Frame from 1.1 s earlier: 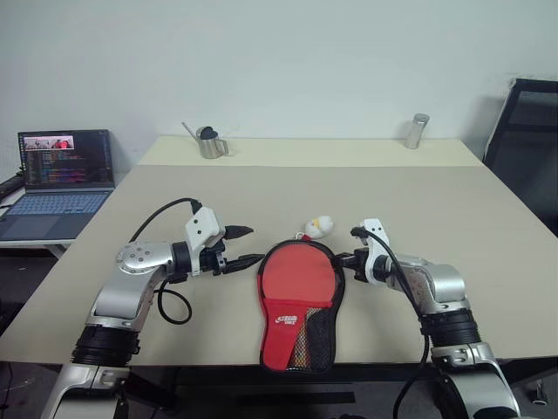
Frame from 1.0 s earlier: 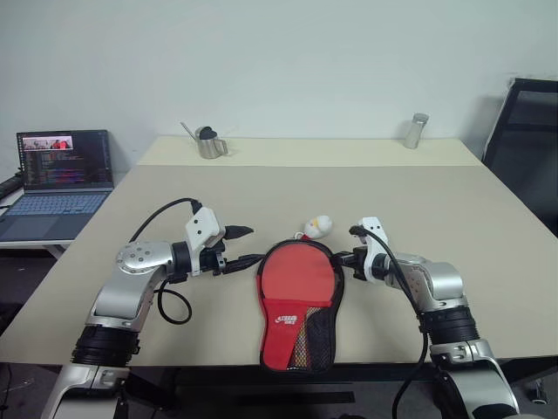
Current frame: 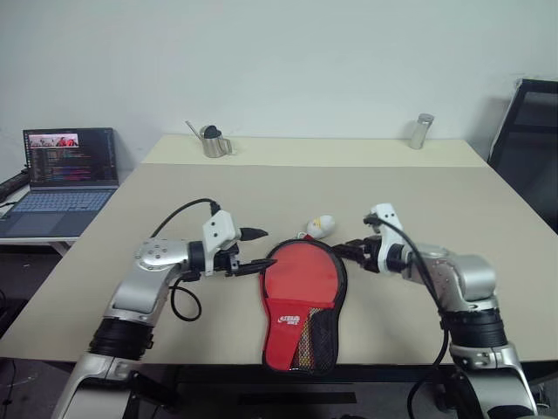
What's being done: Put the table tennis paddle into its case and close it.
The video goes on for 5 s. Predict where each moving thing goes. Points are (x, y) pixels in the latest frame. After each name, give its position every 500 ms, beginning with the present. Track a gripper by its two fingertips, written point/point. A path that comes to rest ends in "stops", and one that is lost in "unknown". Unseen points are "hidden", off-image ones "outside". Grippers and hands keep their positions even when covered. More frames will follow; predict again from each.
white and yellow plush zipper charm: (319, 227) (319, 227) (319, 227) (318, 226) (315, 224) (317, 221) (345, 216) (377, 241) (380, 308) (383, 375) (383, 404)
red and black paddle case: (303, 303) (303, 303) (303, 303) (303, 303) (302, 303) (301, 304) (304, 304) (309, 306) (313, 307) stops
left gripper: (269, 234)/(277, 261) (300, 251)/(307, 283) (304, 260)/(310, 293) (305, 260)/(311, 294) (306, 258)/(311, 292) (306, 254)/(313, 286) (308, 255)/(315, 287) (312, 257)/(319, 288) (316, 258)/(323, 289) (320, 258)/(327, 290) (320, 258)/(328, 290)
right gripper: (331, 249)/(344, 244) (326, 209)/(350, 202) (303, 217)/(327, 212) (299, 232)/(319, 224) (304, 228)/(314, 225) (306, 225)/(315, 223) (333, 219)/(341, 217) (366, 245)/(374, 239) (371, 316)/(379, 307) (375, 388)/(384, 375) (376, 414)/(384, 403)

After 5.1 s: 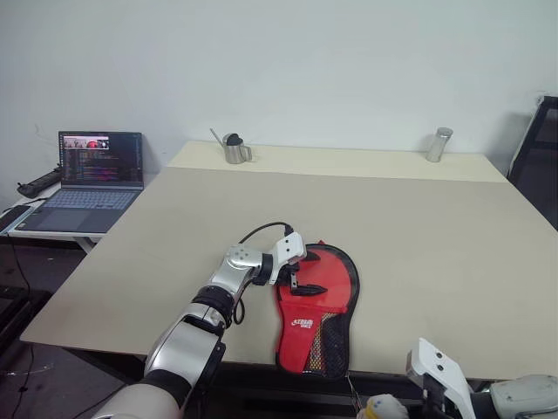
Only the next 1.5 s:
white and yellow plush zipper charm: (383, 410) (340, 409) (332, 391) (342, 377)
left gripper: (320, 258)/(328, 290) (320, 258)/(328, 289) (258, 264)/(266, 300) (253, 257)/(268, 291)
right gripper: (377, 417)/(385, 409) (361, 388)/(378, 359) (360, 328)/(373, 303) (374, 276)/(383, 257)

